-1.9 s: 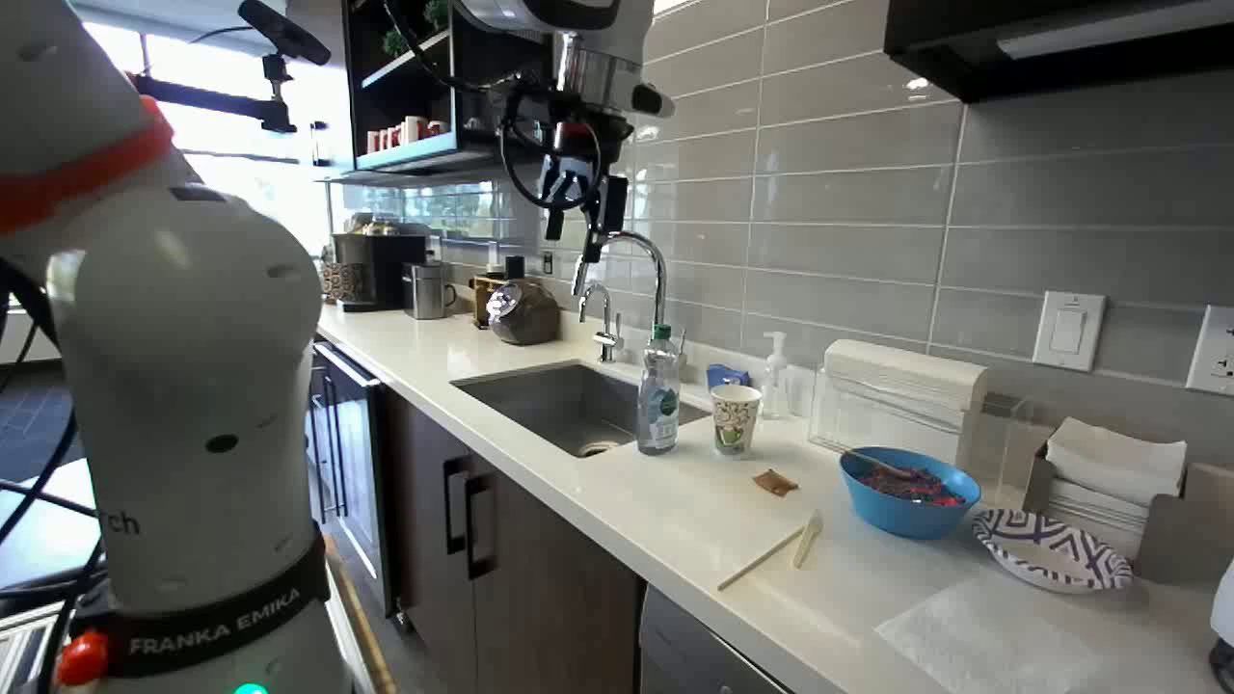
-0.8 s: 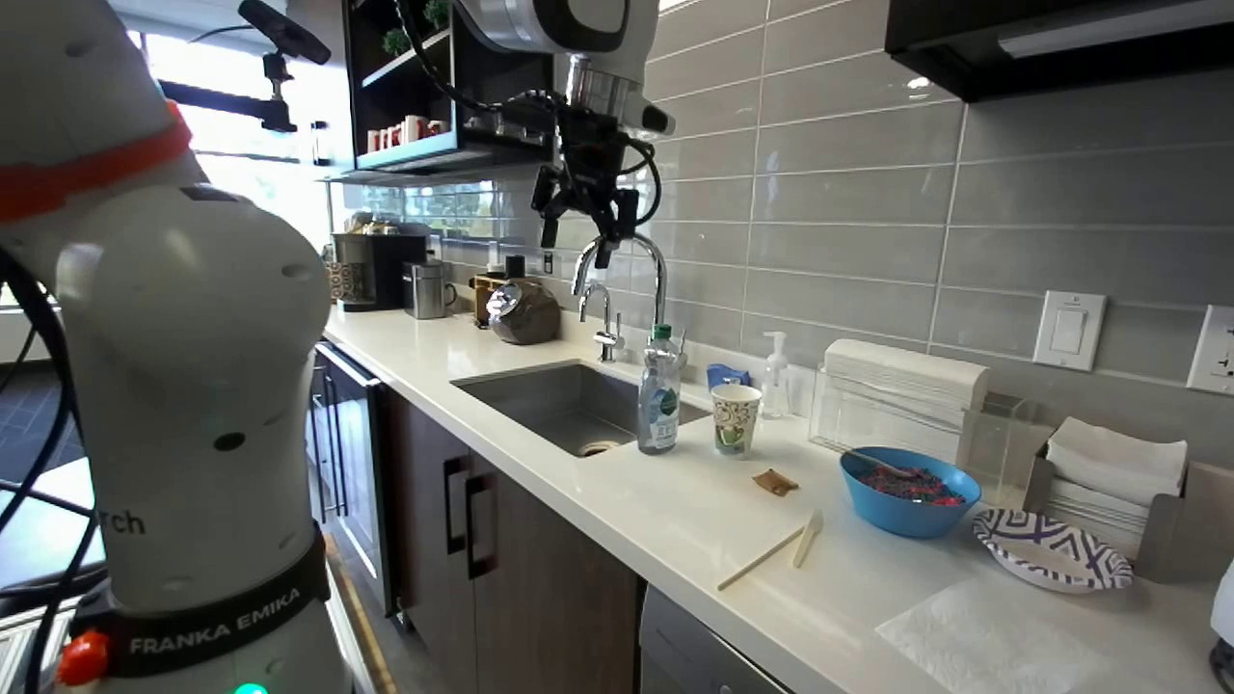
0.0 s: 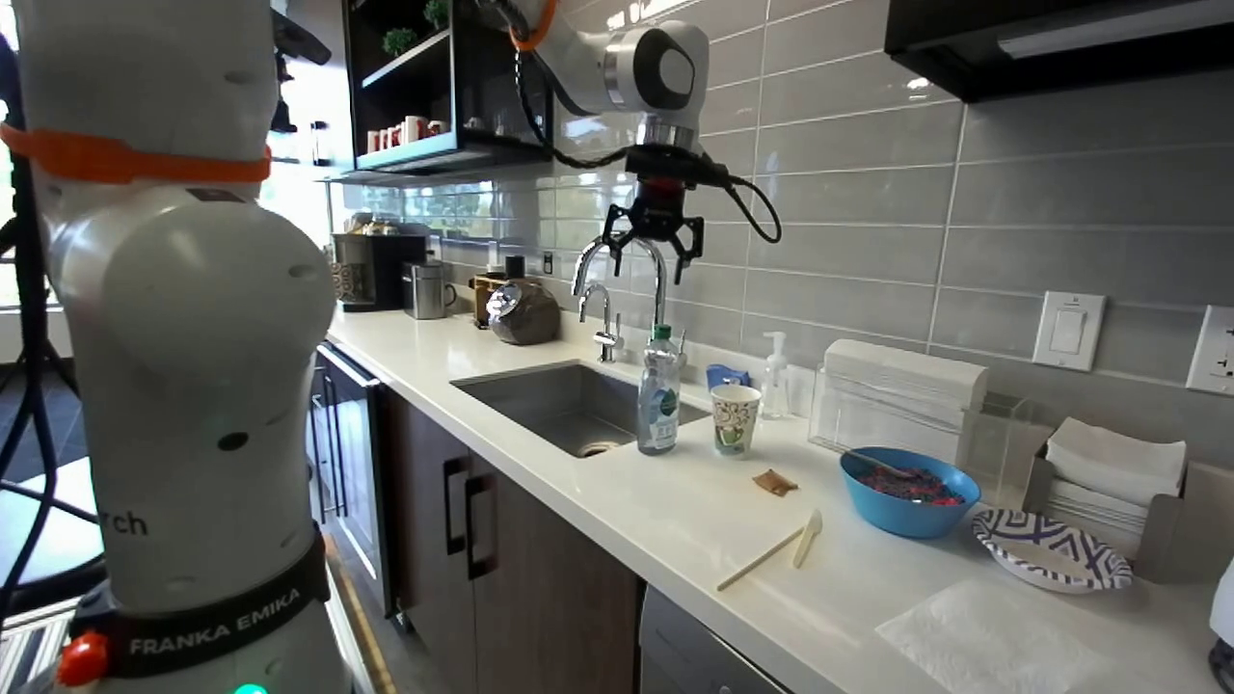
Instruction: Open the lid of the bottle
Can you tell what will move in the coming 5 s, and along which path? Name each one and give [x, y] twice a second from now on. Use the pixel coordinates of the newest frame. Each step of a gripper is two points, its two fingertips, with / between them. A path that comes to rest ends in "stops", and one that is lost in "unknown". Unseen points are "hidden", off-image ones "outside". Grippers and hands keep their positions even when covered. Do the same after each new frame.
gripper: [675, 284]/[620, 277] [685, 283]/[633, 277] [676, 282]/[627, 276] [683, 302]/[640, 302] [687, 309]/[647, 315] [690, 313]/[650, 322] [685, 322]/[652, 330] [676, 328]/[660, 332] [672, 328]/[657, 331] stops

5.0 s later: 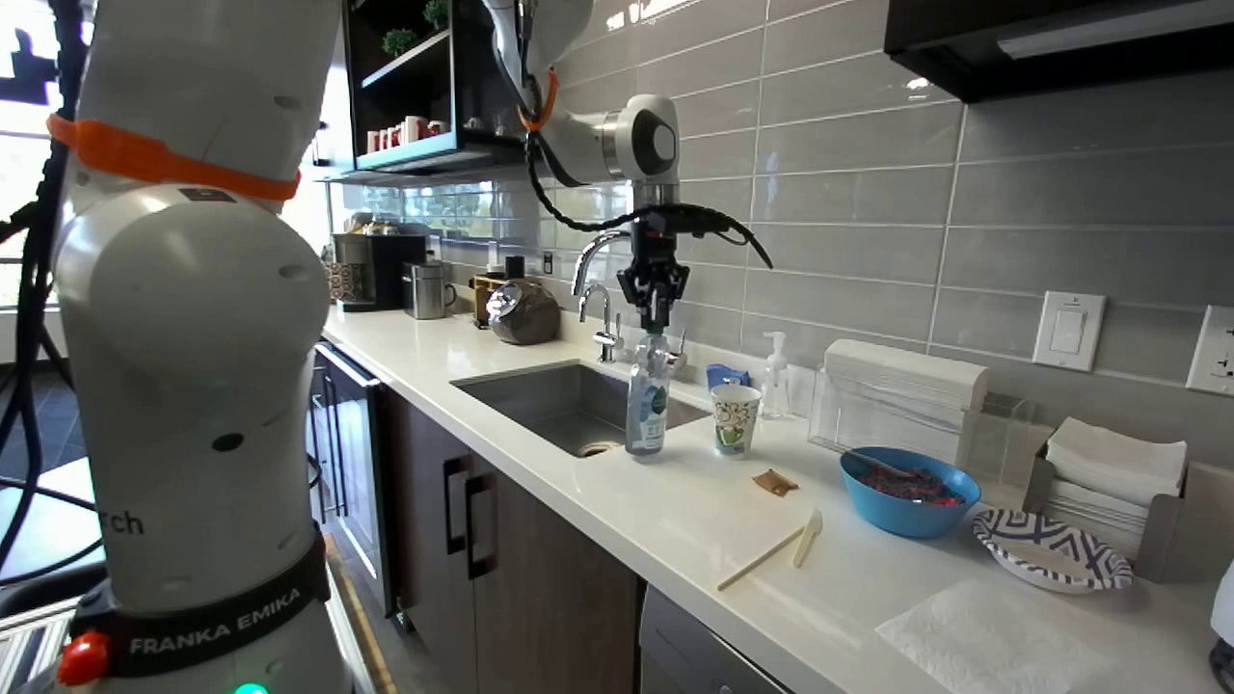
gripper: [664, 325]/[650, 328] [670, 319]/[655, 322] [677, 322]/[662, 327] [679, 327]/[660, 333] [681, 321]/[661, 327] [681, 321]/[663, 327] [680, 322]/[665, 327] [680, 323]/[663, 328] [677, 318]/[672, 320] [676, 312]/[675, 312] [685, 308]/[663, 315]

